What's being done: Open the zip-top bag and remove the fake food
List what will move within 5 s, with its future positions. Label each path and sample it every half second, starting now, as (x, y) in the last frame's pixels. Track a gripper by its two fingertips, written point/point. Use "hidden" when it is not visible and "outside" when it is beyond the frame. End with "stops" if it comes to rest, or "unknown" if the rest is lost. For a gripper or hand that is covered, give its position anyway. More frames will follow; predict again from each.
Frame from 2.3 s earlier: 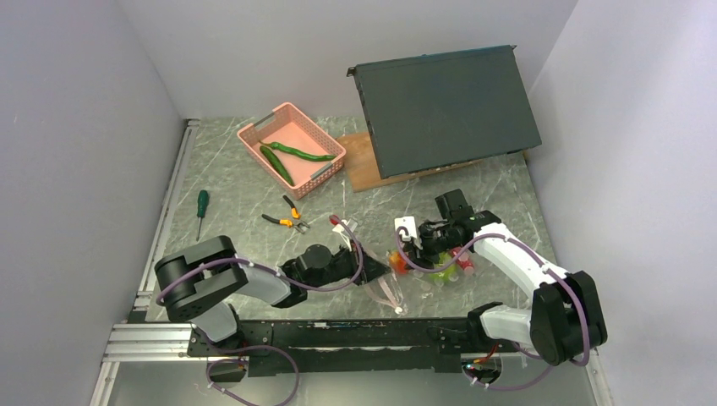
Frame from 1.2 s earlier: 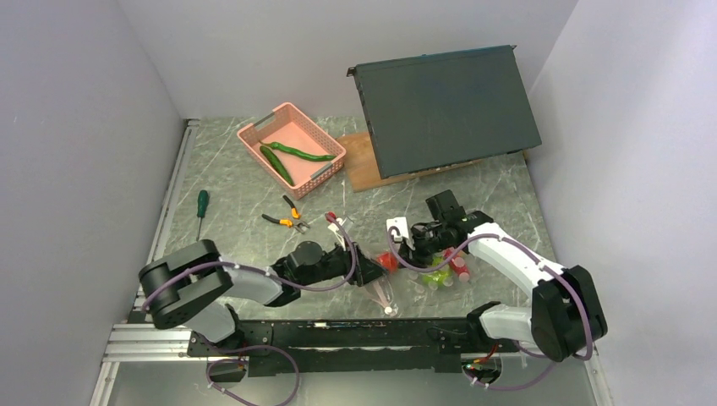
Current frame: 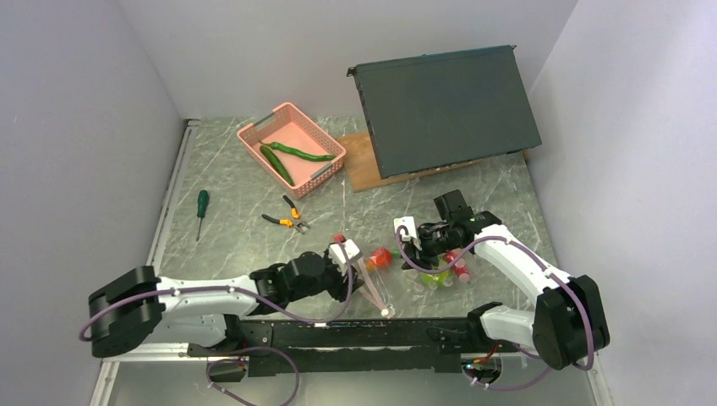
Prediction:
red fake tomato: (380, 258) (382, 258) (382, 257) (384, 257) (385, 257) (385, 257) (383, 255) (374, 256) (361, 262) (349, 268) (320, 239)
robot's left gripper: (352, 267)/(363, 281) (360, 261)/(370, 276) (370, 255)/(380, 273) (377, 263)/(378, 266) (370, 266)/(371, 267) (374, 263)/(375, 265) (377, 260)/(379, 262) (365, 259)/(367, 260) (355, 265)/(357, 266) (340, 270)/(341, 272) (316, 259)/(318, 261)

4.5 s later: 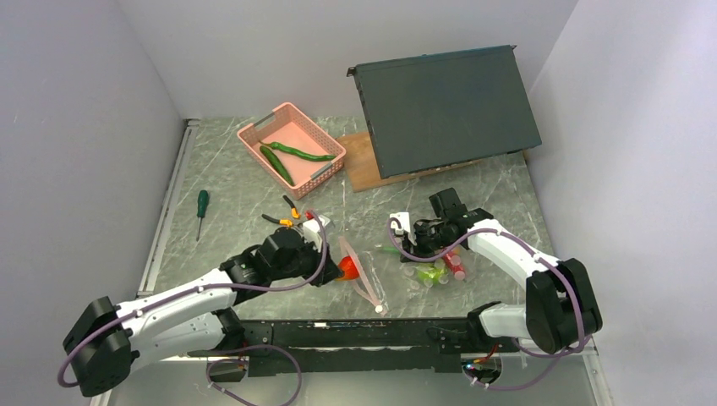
red fake tomato: (348, 268) (320, 238) (295, 207) (284, 167) (284, 153) (298, 161) (309, 170) (305, 176) stops
red fake chili pepper: (453, 262) (453, 262) (453, 262) (453, 262) (453, 262) (453, 262) (453, 262) (453, 262) (453, 262) hidden (446, 250)
robot's left gripper: (339, 270)/(341, 272) (316, 259)/(318, 260) (286, 214)/(289, 214) (274, 165)/(276, 165) (282, 152)/(284, 151) (275, 159)/(296, 157) (257, 158)/(285, 155) (283, 199)/(303, 200) (306, 256)/(323, 264) (314, 264)/(328, 272) (330, 274)/(340, 282)
robot's right gripper: (401, 260)/(401, 259) (401, 261)/(401, 258) (403, 262)/(403, 258) (404, 261)/(404, 257) (405, 261)/(404, 256) (406, 260)/(405, 256) (406, 260)/(405, 255) (410, 258)/(409, 249) (430, 256)/(431, 238) (443, 277)/(442, 258) (448, 274)/(446, 262)

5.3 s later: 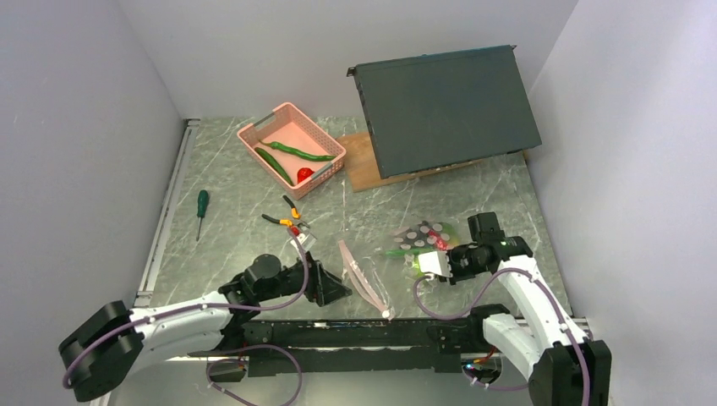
green fake apple: (426, 266) (411, 266) (412, 267) (407, 266) (401, 264) (400, 264) (393, 266) (390, 264) (385, 261) (378, 260) (378, 259)
red fake chili pepper: (444, 248) (437, 258) (441, 263) (440, 268) (438, 271) (440, 274) (441, 277) (439, 279) (437, 278) stops
orange-green fake mango: (449, 238) (448, 241) (447, 242) (447, 243) hidden (448, 255) (447, 255) (447, 257) stops
robot's left gripper: (340, 280)/(351, 290) (356, 283)/(368, 293) (362, 283)/(368, 288) (368, 288)/(368, 288) stops
robot's right gripper: (444, 272)/(443, 267) (432, 280)/(430, 274) (434, 276)/(430, 260) (424, 268)/(423, 264) (421, 277)/(418, 268) (419, 271)/(414, 253) (408, 269)/(408, 269) (414, 272)/(409, 253) (405, 272)/(401, 262) (397, 270)/(396, 266) (404, 267)/(395, 234)

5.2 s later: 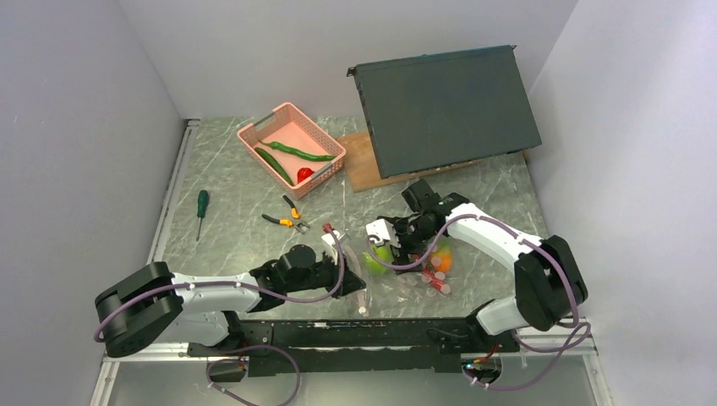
green fake apple: (378, 259) (368, 261) (357, 265) (356, 266) (356, 266) (356, 266) (359, 264) (362, 263) (364, 261) (355, 266) (343, 269)
robot's left gripper: (365, 284)/(365, 284) (366, 282)/(366, 282) (350, 269)/(364, 281) (323, 267)/(342, 282) (327, 259)/(342, 282) (340, 251)/(348, 279) (348, 249)/(355, 277) (357, 249)/(365, 278) (358, 252)/(367, 276) (349, 258)/(359, 282) (335, 262)/(347, 284)
robot's right gripper: (397, 273)/(387, 242) (386, 265)/(383, 256) (385, 264)/(384, 262) stops

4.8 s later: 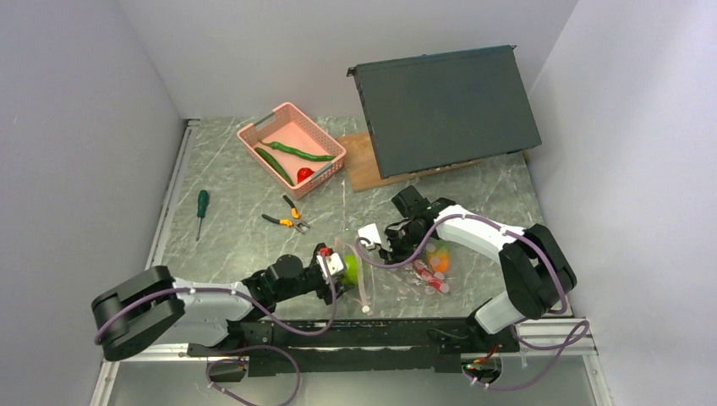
green fake apple: (347, 269) (338, 269) (319, 242) (307, 200) (294, 170) (289, 155) (289, 155) (292, 162) stops
robot's left gripper: (342, 260)/(353, 284) (328, 262)/(341, 284) (305, 242)/(322, 253) (294, 202)/(313, 201) (281, 172)/(301, 163) (278, 159)/(298, 149) (278, 161)/(298, 151) (275, 162)/(300, 151) (263, 169)/(287, 158) (278, 198)/(299, 194) (306, 246)/(323, 250)

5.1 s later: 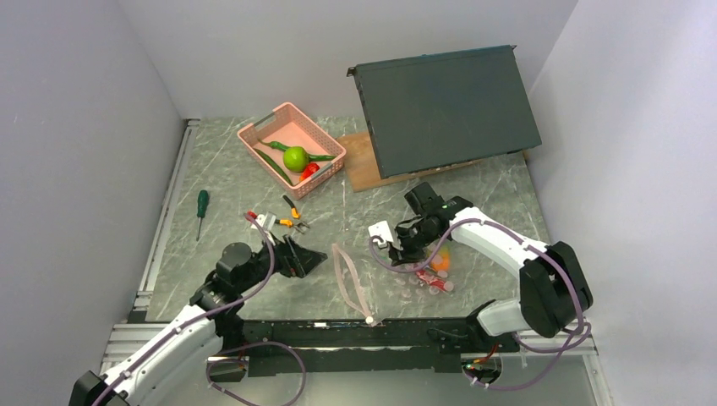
red fake chili pepper: (434, 278) (434, 278) (434, 278) (433, 278) (430, 278) (426, 278) (420, 286) (415, 292) stops
orange-green fake mango: (439, 257) (439, 257) (439, 257) (439, 257) (436, 259) (434, 260) (430, 267) (429, 270) (429, 269) (431, 274) (431, 275)
robot's left gripper: (309, 251)/(325, 254) (328, 268)/(340, 269) (343, 273)/(349, 273) (350, 273)/(356, 271) (352, 269)/(359, 267) (353, 269)/(362, 266) (364, 262)/(373, 258) (362, 267)/(370, 261) (363, 264)/(372, 258) (366, 261)/(374, 255) (360, 262)/(367, 256)

